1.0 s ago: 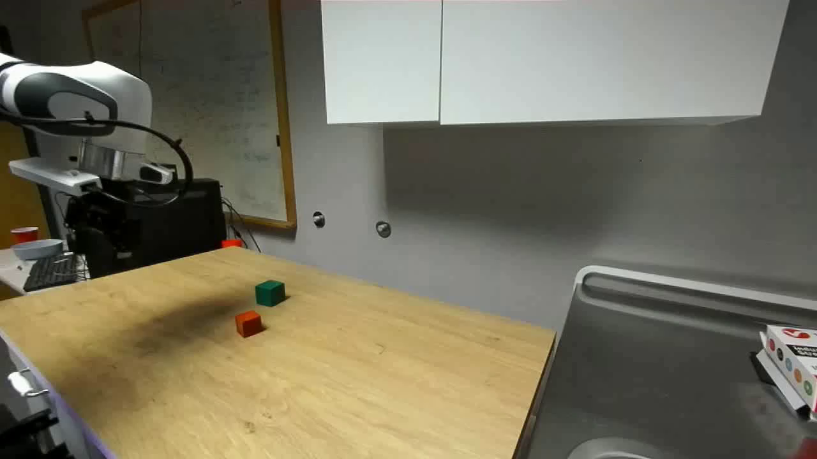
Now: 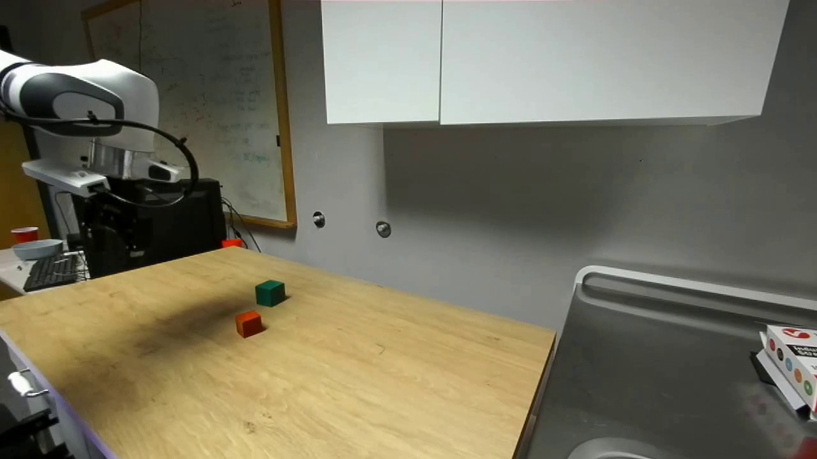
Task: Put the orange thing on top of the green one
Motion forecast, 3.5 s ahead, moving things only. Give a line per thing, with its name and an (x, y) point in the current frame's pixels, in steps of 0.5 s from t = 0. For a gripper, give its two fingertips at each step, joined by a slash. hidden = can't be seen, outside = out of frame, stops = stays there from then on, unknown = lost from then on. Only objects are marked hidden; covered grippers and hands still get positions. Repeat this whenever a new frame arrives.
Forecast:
orange cube: (249, 324) (249, 324) (249, 324) (249, 324) (251, 323) (259, 302) (253, 278) (253, 278)
gripper: (129, 268)/(97, 253) (192, 264)/(170, 247) (239, 291)/(224, 272) (249, 327)/(239, 306) (253, 331)/(249, 321) (262, 309)/(257, 300) (257, 284)/(250, 278) (257, 283)/(249, 278)

